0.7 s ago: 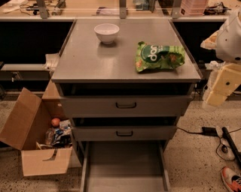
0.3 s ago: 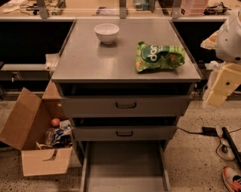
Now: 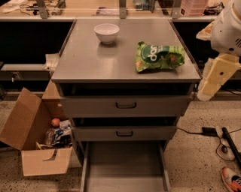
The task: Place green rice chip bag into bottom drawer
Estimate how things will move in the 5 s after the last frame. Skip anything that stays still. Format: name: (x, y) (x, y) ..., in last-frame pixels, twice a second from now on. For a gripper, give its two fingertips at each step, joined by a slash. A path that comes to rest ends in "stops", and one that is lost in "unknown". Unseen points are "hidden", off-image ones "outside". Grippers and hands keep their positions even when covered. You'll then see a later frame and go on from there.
green rice chip bag: (160, 57) (160, 57) (160, 57) (160, 57) (160, 57) (159, 58) (157, 57) (154, 61) (154, 73) (155, 89) (156, 116)
robot gripper: (202, 98)/(197, 36) (186, 78)/(187, 24) (173, 70)/(177, 24) (161, 68)/(167, 30) (155, 66)/(160, 37) (151, 63)/(154, 45) (148, 61)/(151, 47) (147, 64)/(149, 51) (147, 76)/(148, 63) (148, 91)/(149, 79) (150, 117)/(152, 106)

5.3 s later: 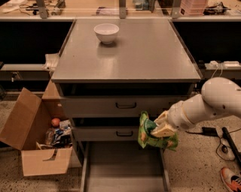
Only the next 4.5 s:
green rice chip bag: (157, 133) (156, 140) (152, 157) (148, 170) (144, 179) (142, 182) (140, 183) (140, 183) (140, 183) (140, 181)
robot gripper: (152, 134)/(153, 124) (150, 141)/(151, 131) (148, 157)/(149, 148) (143, 169)/(145, 162) (139, 178)/(141, 171) (137, 180)/(139, 173) (134, 180)/(136, 174) (134, 180)/(136, 174) (135, 180)/(136, 174) (135, 183)/(137, 170)

